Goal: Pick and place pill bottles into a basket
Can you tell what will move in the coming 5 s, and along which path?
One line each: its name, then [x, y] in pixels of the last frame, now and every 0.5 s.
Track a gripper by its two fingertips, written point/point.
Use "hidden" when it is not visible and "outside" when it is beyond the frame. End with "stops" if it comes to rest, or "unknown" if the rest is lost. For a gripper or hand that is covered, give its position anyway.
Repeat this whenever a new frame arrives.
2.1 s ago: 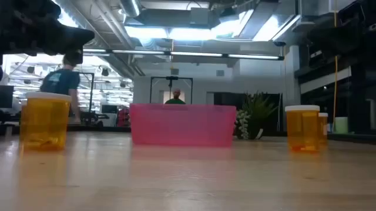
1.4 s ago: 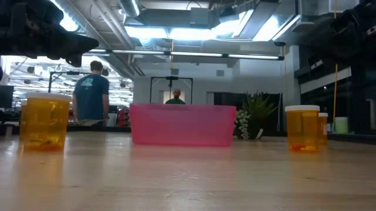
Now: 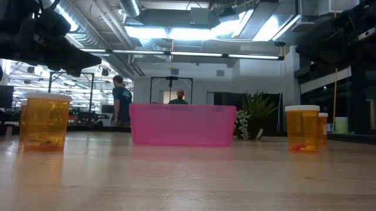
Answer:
robot's left gripper: [101, 63]/[101, 62] [104, 64]/[102, 62] [106, 64]/[102, 58] [111, 58]/[111, 53] [117, 71]/[122, 70] [118, 75]/[122, 74] [119, 75]/[124, 74] [119, 80]/[124, 79] [117, 86]/[124, 85] [123, 89]/[131, 90] [132, 102]/[137, 103]
robot's right gripper: [297, 49]/[297, 50] [292, 43]/[291, 45] [294, 47]/[288, 54] [289, 44]/[287, 50] [279, 47]/[279, 52] [278, 50]/[279, 54] [278, 50]/[279, 54] [278, 50]/[279, 54] [279, 53]/[279, 57] stops

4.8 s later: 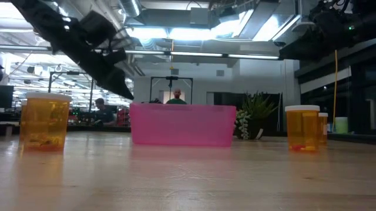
robot's left gripper: [127, 98]/[133, 100] [131, 111]/[137, 112] [143, 116]/[149, 117] [144, 120]/[150, 121] [147, 117]/[153, 118] [146, 117]/[152, 119] [148, 116]/[154, 118] stops

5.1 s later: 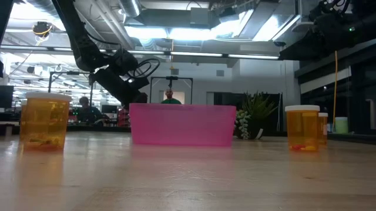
amber pill bottle with white cap: hidden hidden [145, 83] [156, 69] [166, 79] [174, 96] [176, 114] hidden hidden hidden hidden
robot's left gripper: [150, 117]/[154, 119] [147, 104]/[151, 104] [146, 76]/[147, 74] [156, 63]/[154, 59] [173, 73]/[173, 70] [175, 91]/[175, 89] [174, 110]/[174, 109] [172, 116]/[173, 117] [171, 117]/[172, 118] [171, 114]/[172, 115] [169, 98]/[169, 98]

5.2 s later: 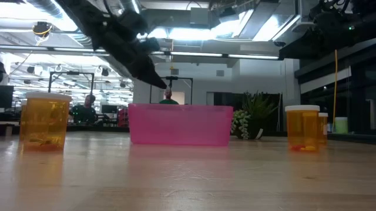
robot's left gripper: [165, 87]/[165, 86] [135, 60]/[133, 57] [116, 68]/[115, 67] [116, 58]/[116, 58] stops
robot's right gripper: [279, 53]/[279, 56] [279, 54]/[279, 57] [281, 58]/[280, 61] [281, 58]/[280, 61] [293, 62]/[292, 67] [292, 57]/[289, 63] [311, 59]/[310, 61] [347, 75]/[347, 75] [343, 80]/[344, 82] [344, 89]/[350, 91] [342, 111]/[351, 111]

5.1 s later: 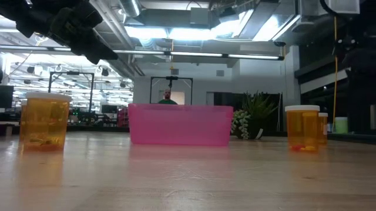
amber pill bottle with white cap: [315, 129] [315, 129] [315, 129] [315, 129] [314, 129] [313, 129] [313, 129] [313, 129] [304, 117] [286, 89] [258, 59]
robot's right gripper: [342, 116]/[351, 115] [336, 121]/[343, 121] [327, 115]/[334, 115] [321, 123]/[331, 123] [313, 125]/[322, 125] [307, 124]/[318, 123] [304, 125]/[314, 123] [306, 125]/[313, 124] [300, 117]/[307, 116] [279, 81]/[285, 83] [253, 51]/[256, 56]

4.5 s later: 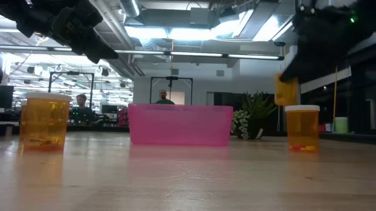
amber pill bottle with white cap: [286, 89] [258, 59] [232, 50] [217, 61] [204, 71] [196, 90] [196, 101] hidden hidden hidden hidden
robot's right gripper: [279, 81]/[285, 83] [253, 51]/[256, 56] [230, 42]/[230, 47] [217, 51]/[216, 55] [203, 65]/[202, 69] [194, 87]/[193, 90] [193, 96]/[193, 97] [192, 111]/[192, 111] [193, 117]/[193, 116] stops

